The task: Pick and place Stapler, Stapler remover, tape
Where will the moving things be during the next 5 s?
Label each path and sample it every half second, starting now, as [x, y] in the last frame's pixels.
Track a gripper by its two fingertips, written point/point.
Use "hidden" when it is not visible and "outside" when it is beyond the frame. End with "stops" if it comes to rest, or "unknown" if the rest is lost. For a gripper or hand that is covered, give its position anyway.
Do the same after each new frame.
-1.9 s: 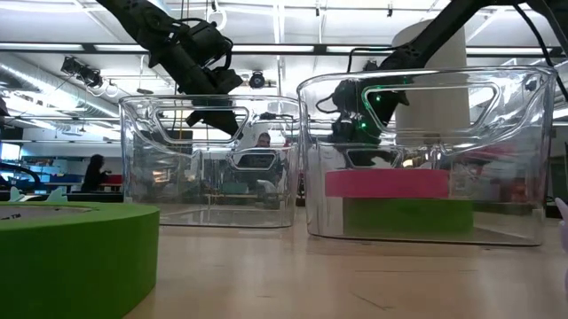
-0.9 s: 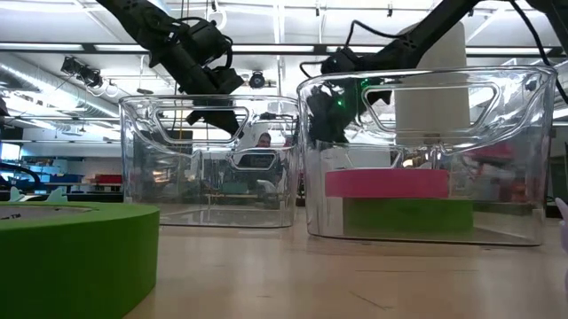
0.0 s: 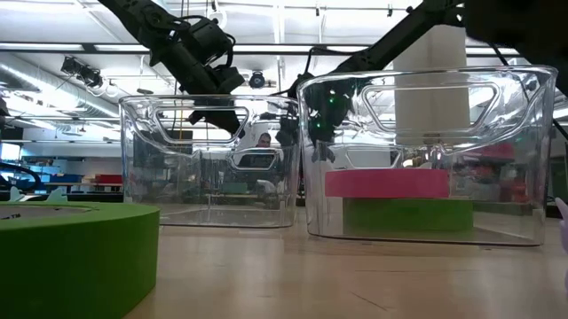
purple staple remover: [566, 239] [566, 239] [558, 244] [553, 246] hidden hidden hidden hidden hidden hidden hidden
clear plastic bin: [426, 157] [426, 157] [426, 157] [426, 157] [426, 157] [426, 157] [432, 156] [439, 155] stops
robot's left gripper: [241, 134]/[242, 134] [241, 134]/[242, 134] [241, 134]/[242, 134] [241, 134]/[242, 134] [242, 133]/[243, 133] [252, 127]/[253, 127] [244, 160]/[251, 157] [250, 157]/[268, 144] [263, 171]/[281, 160] [259, 185]/[279, 178] [254, 200]/[275, 194]
robot's right gripper: [283, 180]/[294, 182] [282, 181]/[293, 183] [289, 189]/[299, 194] [285, 183]/[294, 189] [295, 191]/[301, 194] [298, 145]/[299, 147] [317, 134]/[319, 142] [314, 125]/[313, 133] [308, 101]/[305, 111] [313, 78]/[308, 90] [317, 81]/[312, 92]

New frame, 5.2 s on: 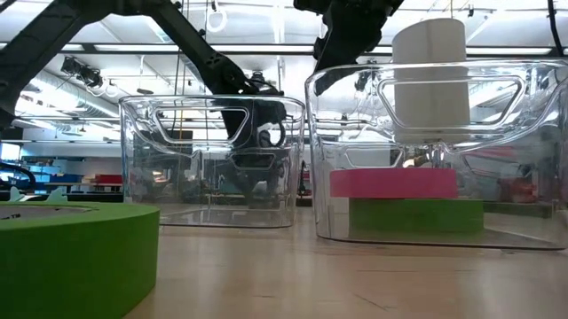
black stapler: [248, 200] [234, 147] [220, 93] [210, 71] [226, 115] [233, 161] [231, 191] stops
robot's left gripper: [254, 203]/[273, 198] [236, 192]/[246, 191] [209, 117]/[216, 113] [201, 85]/[203, 79] [226, 137]/[231, 135] [226, 156]/[233, 154] [224, 156]/[237, 153] [244, 104]/[253, 105] [255, 133]/[263, 130] [271, 167]/[278, 166] [280, 173]/[288, 173]
robot's right gripper: [317, 82]/[312, 92] [315, 81]/[311, 91] [312, 95]/[312, 100] [305, 94]/[308, 97] [310, 97]/[313, 100] [317, 102]/[319, 103] [334, 111]/[334, 111] [335, 112]/[335, 111] [342, 112]/[341, 111] [334, 111]/[334, 110] [329, 108]/[329, 108]

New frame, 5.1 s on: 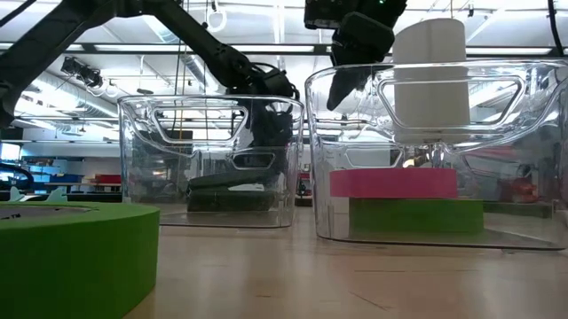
robot's left gripper: [281, 173]/[290, 174] [282, 192]/[292, 192] [284, 192]/[293, 194] [275, 201]/[279, 202] [263, 187]/[265, 191] [283, 196]/[287, 196] [234, 200]/[236, 200] [248, 183]/[252, 182] [268, 177]/[277, 173] [267, 181]/[284, 176] [268, 188]/[285, 185]
robot's right gripper: [328, 108]/[328, 108] [335, 125]/[334, 124] [337, 132]/[335, 130] [333, 130]/[332, 129] [334, 130]/[332, 129] [334, 130]/[332, 128] [328, 127]/[326, 126] stops

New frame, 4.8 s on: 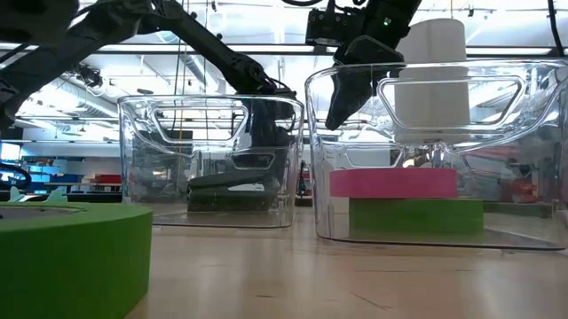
robot's left gripper: [266, 189]/[284, 185] [265, 205]/[283, 202] [270, 201]/[271, 201] [263, 184]/[264, 184] [268, 125]/[269, 125] [329, 116]/[329, 116] [334, 124]/[339, 118] [287, 101]/[291, 95] [170, 71]/[174, 69] [54, 134]/[63, 137] [48, 163]/[62, 163]
robot's right gripper: [329, 128]/[327, 127] [329, 128]/[326, 126] [328, 127]/[326, 126] [328, 127]/[325, 126] [327, 127]/[326, 126] [327, 118]/[324, 119] [327, 110]/[323, 113] [331, 113]/[328, 116] [333, 114]/[330, 117] [329, 111]/[327, 115] [325, 108]/[322, 112]

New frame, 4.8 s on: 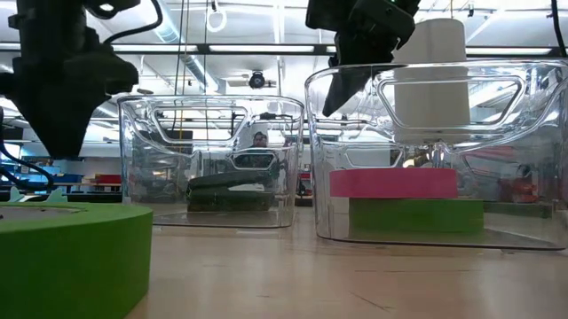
teal staple remover: [38, 198] [38, 198] [36, 198] [35, 198] [55, 155] [75, 113] [139, 82] [203, 50] [233, 36] [238, 36] [241, 33]
robot's left gripper: [59, 158]/[71, 158] [34, 163]/[50, 163] [21, 179]/[38, 181] [11, 210]/[29, 214] [14, 210]/[21, 213] [75, 125]/[81, 126] [184, 63]/[188, 63] [228, 46]/[232, 44] [236, 42]/[240, 40] [242, 36]/[246, 34] [244, 31]/[248, 29]
robot's right gripper: [327, 110]/[324, 114] [324, 108]/[321, 112] [322, 107]/[319, 110] [326, 118]/[322, 121] [325, 120]/[322, 122] [322, 117]/[318, 120] [247, 44]/[255, 52] [239, 35]/[248, 44] [231, 15]/[241, 29] [234, 24]/[244, 36] [239, 44]/[249, 54]

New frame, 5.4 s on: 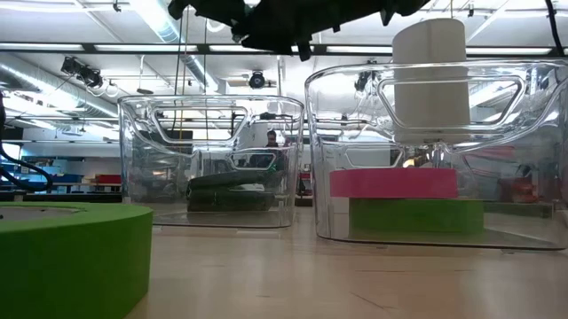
teal staple remover: [243, 29] hidden hidden hidden [348, 126] hidden hidden hidden hidden hidden hidden
robot's left gripper: [249, 25]/[252, 23] [249, 26]/[253, 24] [245, 27]/[254, 23] [238, 20]/[246, 17] [214, 39]/[220, 37] [187, 57]/[193, 58] [188, 56]/[193, 56] [187, 57]/[193, 57] [186, 59]/[193, 58] stops
robot's right gripper: [236, 35]/[245, 47] [236, 31]/[243, 40] [242, 41]/[244, 43] [280, 62]/[281, 63] [346, 129]/[346, 129] [361, 150]/[364, 148] [358, 118]/[362, 121] outside/[389, 17] outside outside outside

